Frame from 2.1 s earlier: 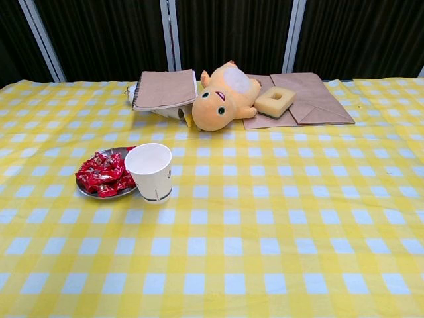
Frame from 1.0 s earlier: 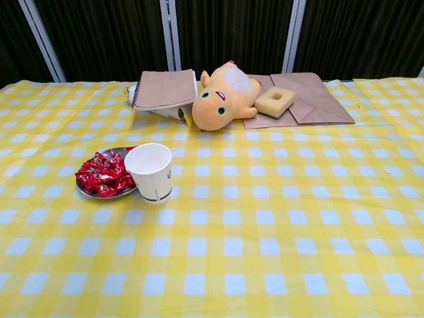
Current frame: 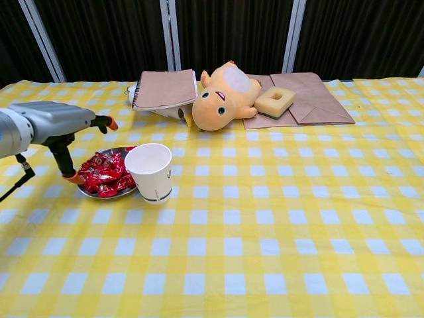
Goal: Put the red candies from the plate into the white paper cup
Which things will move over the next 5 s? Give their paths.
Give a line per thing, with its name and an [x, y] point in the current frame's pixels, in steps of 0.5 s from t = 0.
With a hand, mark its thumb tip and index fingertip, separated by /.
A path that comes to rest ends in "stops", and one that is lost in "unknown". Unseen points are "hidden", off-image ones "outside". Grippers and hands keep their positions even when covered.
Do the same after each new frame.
red wrapped candy: [93, 174] [93, 174] [93, 175] [93, 173] [95, 168] [87, 157] [93, 140] [120, 134] [143, 148] [151, 178] [155, 186]
red wrapped candy: [116, 165] [116, 165] [118, 168] [120, 172] [122, 176] [121, 178] stops
red wrapped candy: [105, 190] [108, 191] [110, 190] [110, 187] [103, 183] [99, 183] stops
left robot hand: [83, 182]/[116, 129] [98, 192]/[127, 145] [101, 193]/[121, 159] [103, 183]/[118, 161] [103, 174]/[110, 160] [99, 158]/[100, 150] [105, 141]/[105, 133] [132, 135]/[131, 127] [154, 144]/[154, 135] [157, 156]/[161, 143] [145, 148]/[161, 120]

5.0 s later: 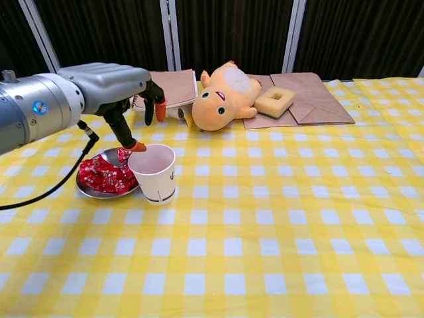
red wrapped candy: [109, 179] [109, 179] [111, 180] [113, 179] [113, 174] [108, 167] [104, 142] [123, 129] [150, 129] [155, 143] [155, 159]
left robot hand: [145, 148]/[161, 120] [86, 175]/[112, 137] [101, 189]/[121, 154] [116, 192]/[133, 158] [116, 186]/[128, 164] [108, 180]/[116, 163] [108, 154]/[107, 142] [127, 141]/[127, 128] [153, 142]/[154, 128] [157, 155]/[160, 141] [159, 157]/[165, 141]

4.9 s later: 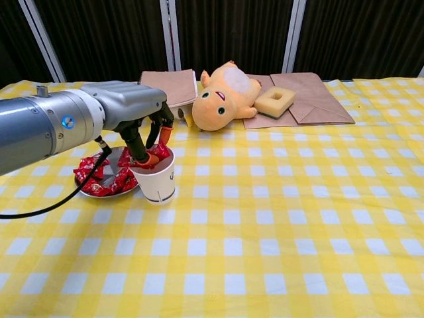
red wrapped candy: [158, 152] [150, 174] stops
red wrapped candy: [119, 180] [119, 180] [119, 180] [119, 180] [120, 180] [118, 179] [111, 172] [103, 170] [102, 168] [100, 158] [109, 137]
red wrapped candy: [94, 171] [94, 171] [94, 171] [94, 171] [94, 171] [94, 171] [96, 171] [99, 171] [105, 171] stops
left robot hand: [158, 160]/[163, 144] [145, 155]/[157, 133] [106, 163]/[128, 127] [110, 186]/[131, 151] [116, 193]/[134, 160] [117, 191]/[130, 166] [115, 178]/[120, 167] [114, 165]/[113, 160] [112, 160]/[112, 155] [112, 149]/[110, 145] [125, 131]/[124, 126]

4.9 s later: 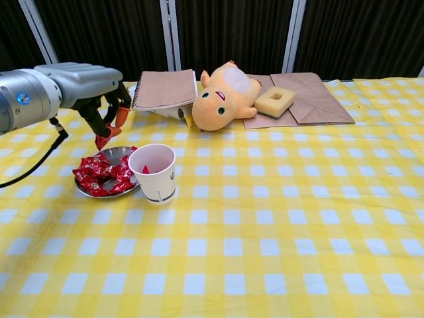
red wrapped candy: [103, 137] [141, 139] [151, 156] [157, 165] stops
red wrapped candy: [85, 176] [85, 176] [85, 176] [85, 176] [85, 176] [85, 176] [88, 174] [92, 172] [99, 168] [103, 156] [120, 128]
red wrapped candy: [97, 189] [97, 189] [97, 189] [97, 189] [97, 189] [97, 189] [98, 190] [100, 189] [103, 188] stops
left robot hand: [120, 131]/[119, 126] [158, 131]/[157, 125] [162, 139]/[163, 132] [141, 144]/[151, 127] [92, 158]/[111, 129] [83, 174]/[100, 149] [84, 182]/[97, 161] [90, 182]/[101, 165] [98, 178]/[105, 164] [102, 162]/[106, 149] [122, 136]/[127, 121]

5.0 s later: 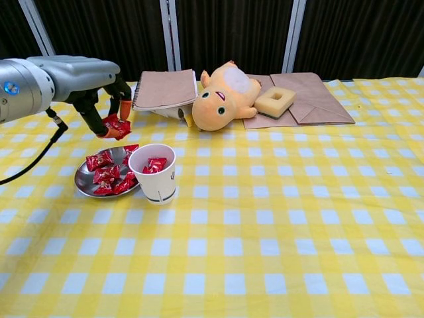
red wrapped candy: [117, 127] [150, 143] [152, 146] [152, 146] [156, 157] stops
red wrapped candy: [107, 174] [107, 174] [107, 174] [107, 174] [107, 174] [107, 174] [107, 174] [107, 174] [105, 176] [107, 173] [103, 163]
red wrapped candy: [104, 187] [104, 187] [104, 187] [104, 187] [104, 187] [104, 187] [104, 187] [105, 189] [105, 185] [100, 176] [93, 165]
left robot hand: [119, 134]/[124, 119] [149, 151]/[156, 135] [150, 155]/[160, 137] [148, 155]/[161, 134] [149, 153]/[166, 125] [108, 155]/[126, 126] [93, 179]/[111, 153] [97, 194]/[114, 167] [101, 194]/[113, 173] [102, 185]/[110, 171] [96, 174]/[103, 161]

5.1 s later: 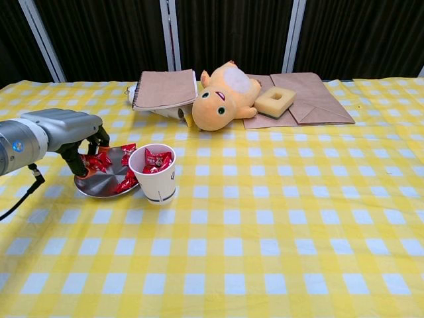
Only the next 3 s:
red wrapped candy: [101, 160] [105, 136] [143, 132] [159, 144] [156, 152] stops
red wrapped candy: [91, 162] [95, 138] [132, 133] [147, 147] [145, 161] stops
left robot hand: [95, 172]/[101, 158] [101, 148]/[107, 134] [139, 143]/[146, 128] [153, 156]/[163, 139] [151, 153]/[159, 138] [126, 138]/[140, 112] [36, 125]/[43, 87]

